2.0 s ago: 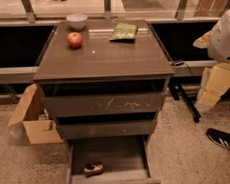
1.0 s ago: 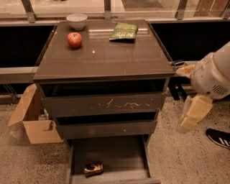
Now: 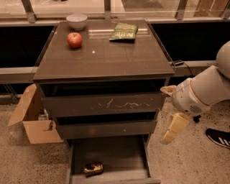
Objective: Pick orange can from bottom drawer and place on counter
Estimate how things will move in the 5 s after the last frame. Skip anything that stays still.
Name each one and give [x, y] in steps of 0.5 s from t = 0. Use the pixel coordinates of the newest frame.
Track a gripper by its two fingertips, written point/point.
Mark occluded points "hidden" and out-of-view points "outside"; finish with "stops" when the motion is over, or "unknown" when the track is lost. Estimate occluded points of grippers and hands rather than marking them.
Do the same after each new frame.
robot gripper: [161, 89]/[164, 142] [147, 107]/[150, 158] [132, 125]/[137, 174] [123, 135]/[128, 180] [118, 141]/[124, 183] [114, 146]/[119, 183] [108, 153]/[114, 183] [105, 158]/[111, 183] [105, 157]/[111, 183] [102, 151]/[107, 182] [99, 146]/[104, 176]

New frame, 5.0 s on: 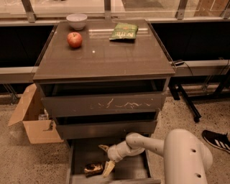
robot gripper: [99, 146]/[104, 176] [94, 147]/[99, 176] [91, 149]/[95, 178] [91, 151]/[94, 179] [93, 151]/[94, 179] [94, 150]/[95, 177] [93, 151]/[94, 176] [92, 157]/[91, 174] [91, 162]/[90, 174] [90, 161]/[91, 174] [95, 164]/[98, 178]

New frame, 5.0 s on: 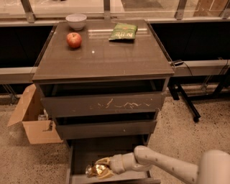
orange can: [97, 171] [96, 170] [95, 169] [94, 166] [94, 164] [94, 159] [92, 149] [94, 139] [100, 115] [106, 82] [109, 72]
robot gripper: [95, 164]/[98, 178] [94, 162]/[97, 178] [92, 160]/[96, 177] [91, 157]/[96, 176] [90, 155]/[96, 174] [89, 150]/[95, 170] [87, 138]/[93, 161] [89, 129]/[95, 151] [95, 105]/[100, 126] [103, 72]/[107, 93] [107, 61]/[109, 82]

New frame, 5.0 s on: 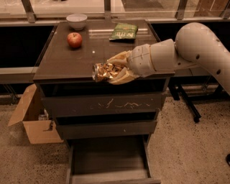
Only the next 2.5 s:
orange can: [109, 72] [107, 58] [107, 46] [110, 41] [112, 40] [110, 47]
robot gripper: [107, 61]/[109, 82] [107, 48]/[108, 67] [108, 36]/[108, 54] [111, 32]/[109, 48] [113, 32]/[111, 46] [117, 27]/[111, 52]

